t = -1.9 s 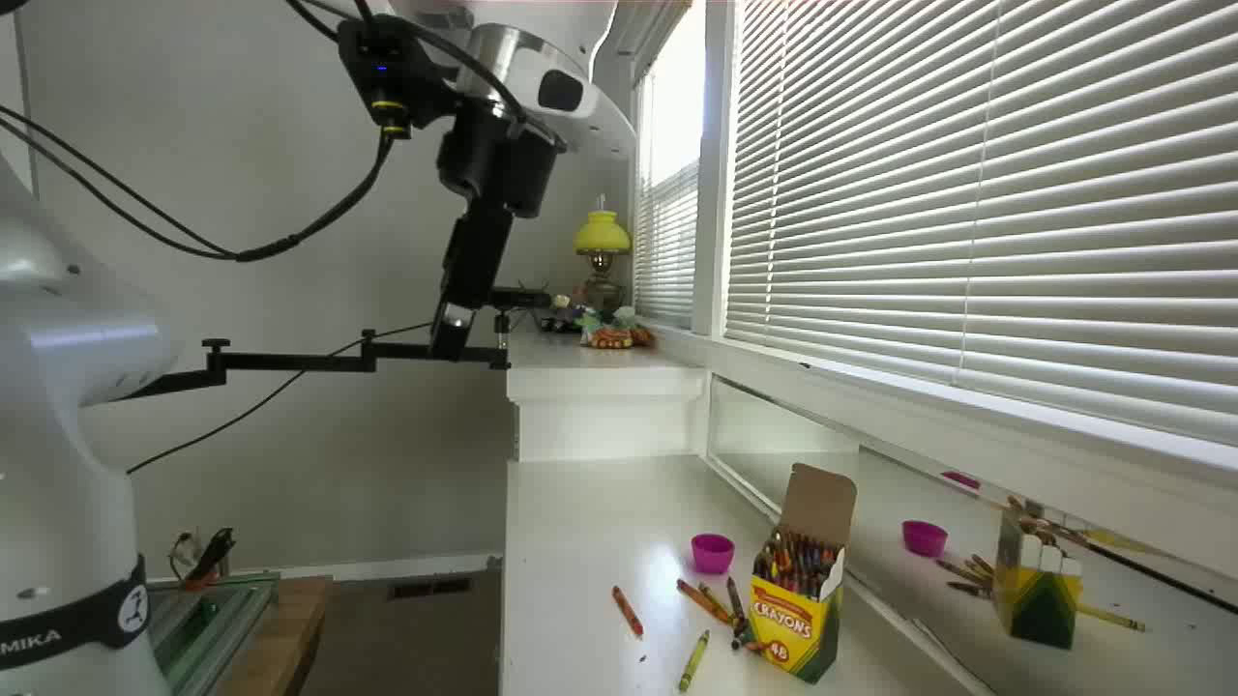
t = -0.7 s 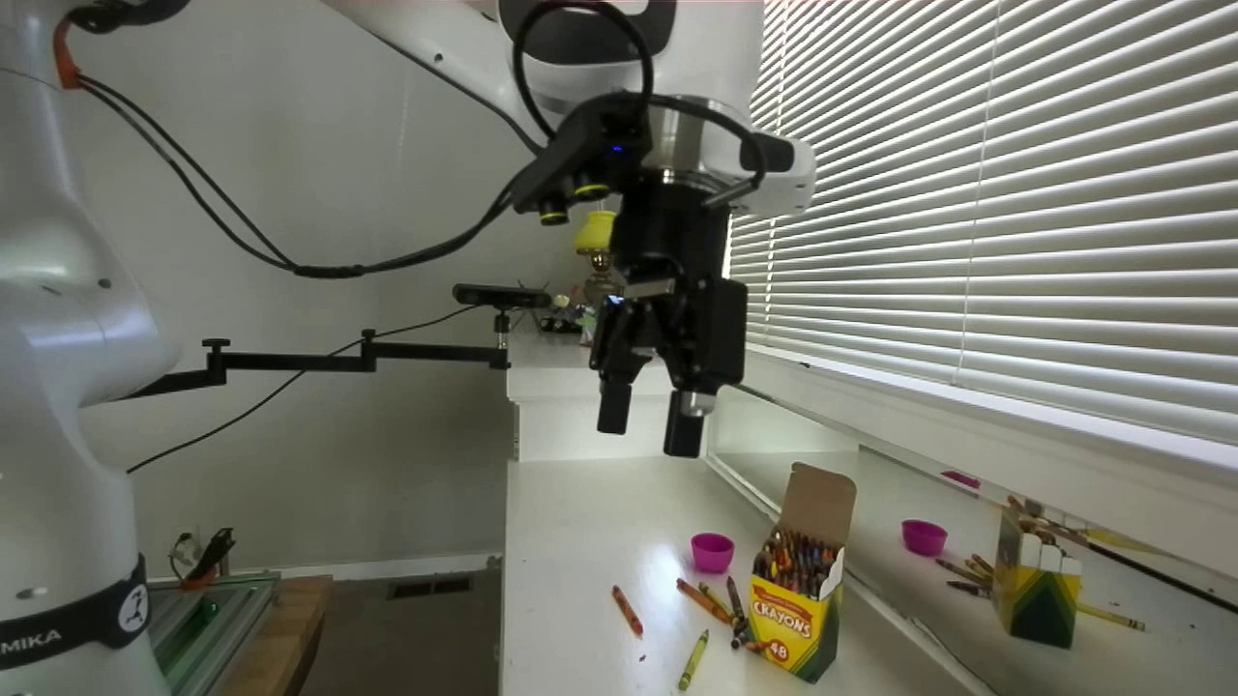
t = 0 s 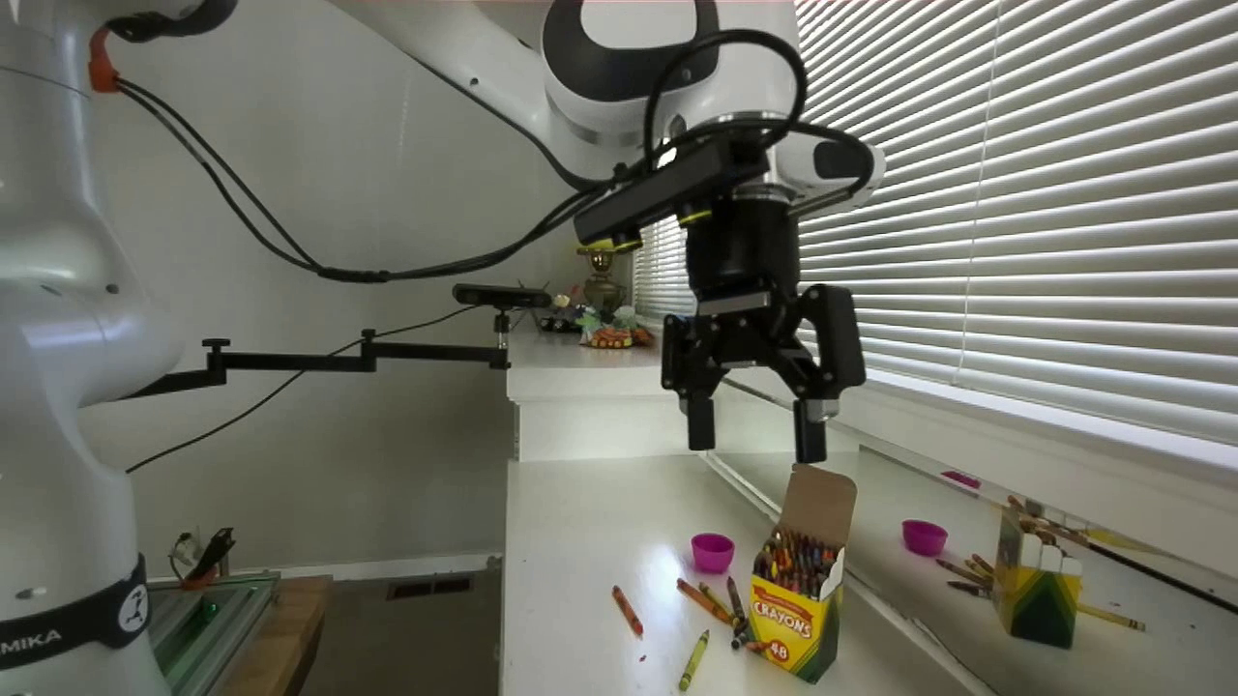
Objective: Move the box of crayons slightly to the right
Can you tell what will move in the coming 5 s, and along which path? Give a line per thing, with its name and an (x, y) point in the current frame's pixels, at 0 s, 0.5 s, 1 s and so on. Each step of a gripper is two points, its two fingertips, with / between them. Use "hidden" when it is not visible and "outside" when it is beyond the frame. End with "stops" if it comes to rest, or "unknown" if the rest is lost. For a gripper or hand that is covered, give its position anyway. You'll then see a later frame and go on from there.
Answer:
gripper: (807, 461)/(706, 451) (881, 485)/(773, 477) (883, 520)/(785, 499) (892, 522)/(795, 501) (899, 556)/(808, 528) (893, 567)/(843, 550) (867, 558)/(824, 541) (846, 567)/(809, 550) (851, 568)/(814, 551) (844, 575)/(817, 562) (847, 582)/(821, 569)

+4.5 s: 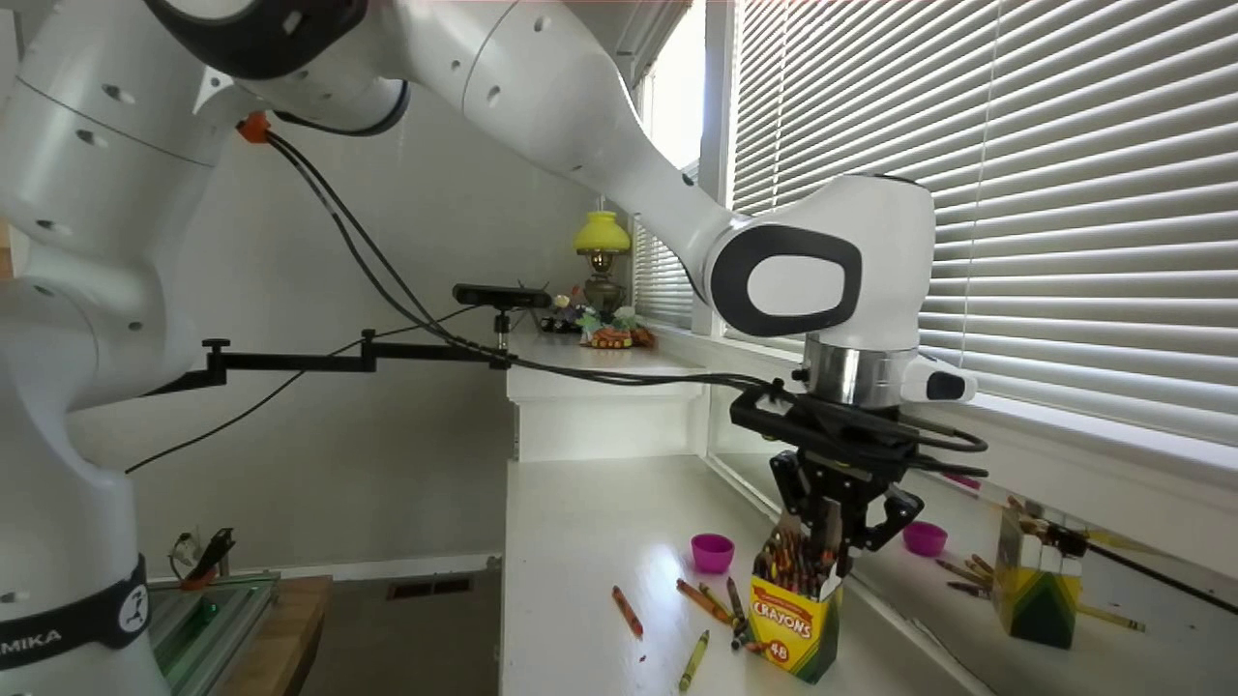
gripper: (843, 575)/(817, 562) (847, 582)/(820, 568) (839, 580)/(832, 576) (836, 572)/(835, 572) (836, 563)/(835, 563) (841, 561)/(840, 561) (845, 583)/(844, 582) (840, 582)/(839, 582) (846, 584)/(826, 574) (869, 585)/(799, 553) (882, 584)/(789, 543)

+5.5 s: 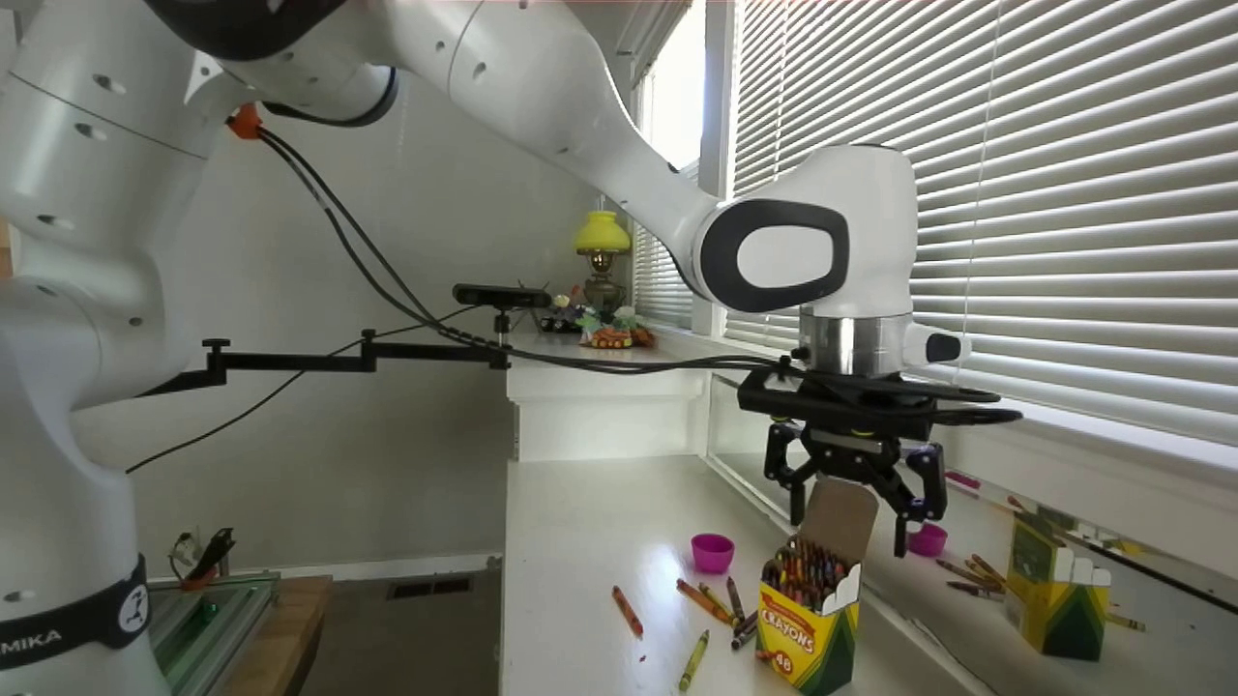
gripper: (898, 554)/(802, 525) (900, 549)/(803, 526) (841, 549)/(759, 508) (836, 539)/(763, 505) (848, 536)/(769, 507) (864, 553)/(779, 525) (862, 557)/(779, 526) (861, 562)/(779, 529) (855, 573)/(777, 538) (864, 582)/(786, 546) (860, 590)/(785, 553)

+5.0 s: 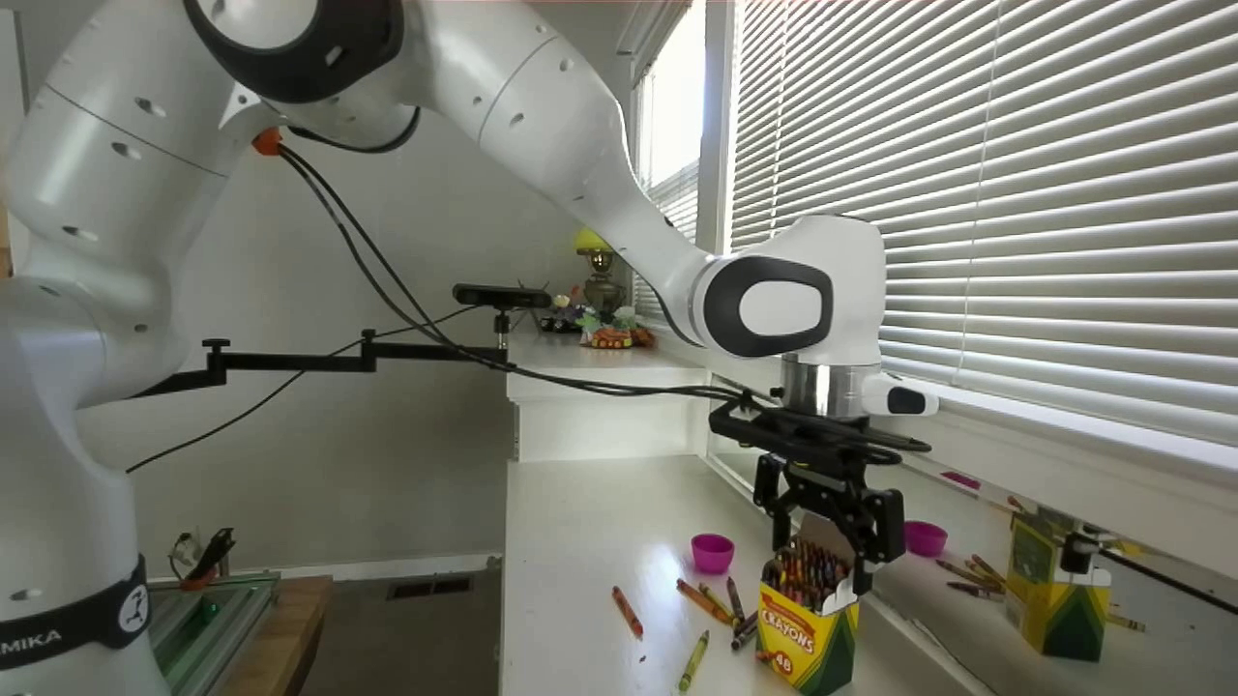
yellow and green crayon box: (812, 599) (812, 599) (812, 601) (812, 602) (812, 609) (809, 629) (806, 650) (805, 663) hidden hidden hidden
gripper: (860, 590)/(785, 553) (856, 592)/(782, 553) (855, 600)/(784, 561) (847, 600)/(792, 569) (849, 591)/(795, 562) (851, 585)/(797, 555) (842, 637)/(791, 596) (842, 673)/(791, 622) outside/(809, 665) outside outside

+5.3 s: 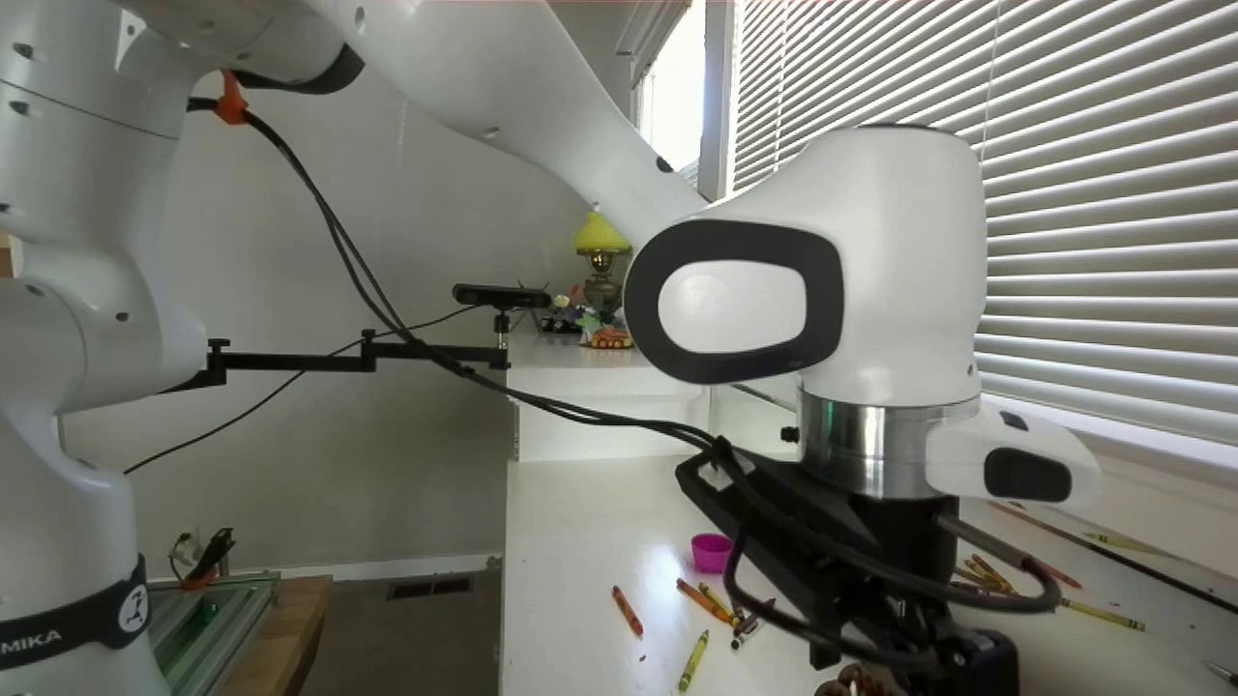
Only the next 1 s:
yellow and green crayon box: (870, 692) (899, 688) (901, 688)
gripper: outside/(829, 674) (883, 543)/(789, 486) (805, 412)/(737, 400)

